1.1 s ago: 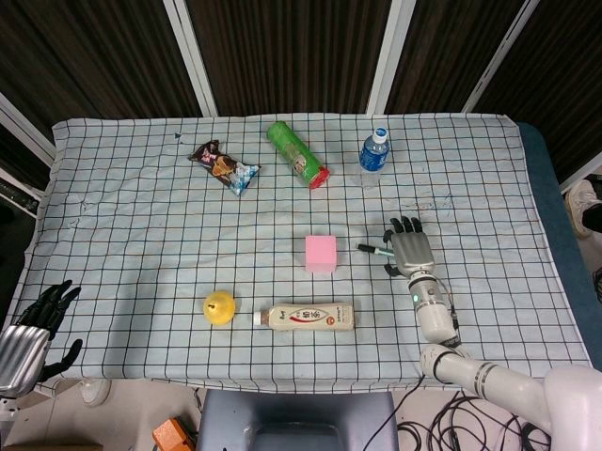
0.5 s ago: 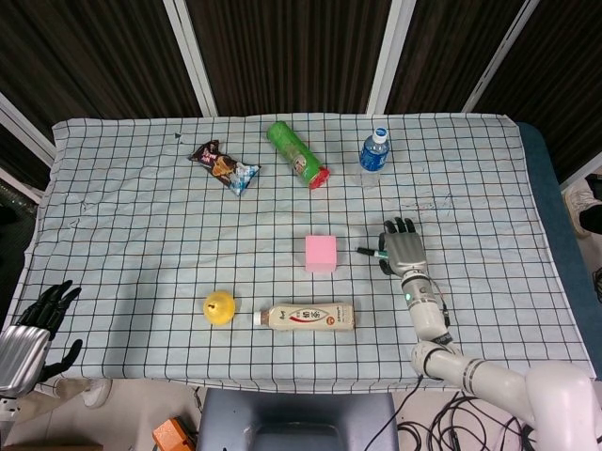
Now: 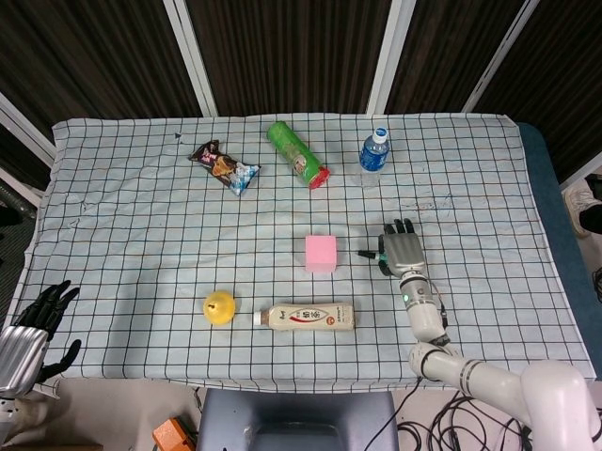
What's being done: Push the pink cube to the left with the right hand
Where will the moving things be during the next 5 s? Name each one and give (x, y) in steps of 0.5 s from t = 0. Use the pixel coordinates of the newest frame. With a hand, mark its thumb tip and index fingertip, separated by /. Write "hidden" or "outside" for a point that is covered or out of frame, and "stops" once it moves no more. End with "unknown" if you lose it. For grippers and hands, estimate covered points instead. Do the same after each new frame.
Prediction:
pink cube: (321, 254) (321, 254) (321, 254) (321, 254) (321, 254) (277, 251) (234, 249) (228, 250) stops
marker pen with black cap: (380, 256) (382, 256) (374, 256) (361, 256) (358, 256) (314, 254) (271, 251) (290, 250) (379, 250) (400, 263) (399, 260)
left robot hand: (79, 341)/(79, 288) (77, 341)/(77, 288) (76, 341)/(74, 288) (74, 340)/(71, 288) (72, 338)/(69, 286) (72, 337)/(70, 285) (65, 337)/(61, 284) (66, 338)/(62, 285) (70, 338)/(67, 285) stops
right robot hand: (380, 260)/(381, 251) (382, 260)/(382, 251) (373, 261)/(373, 251) (362, 262)/(362, 250) (358, 261)/(355, 249) (316, 258)/(311, 246) (271, 256)/(266, 244) (290, 255)/(285, 243) (380, 256)/(377, 243) (404, 270)/(399, 252) (417, 282)/(404, 237)

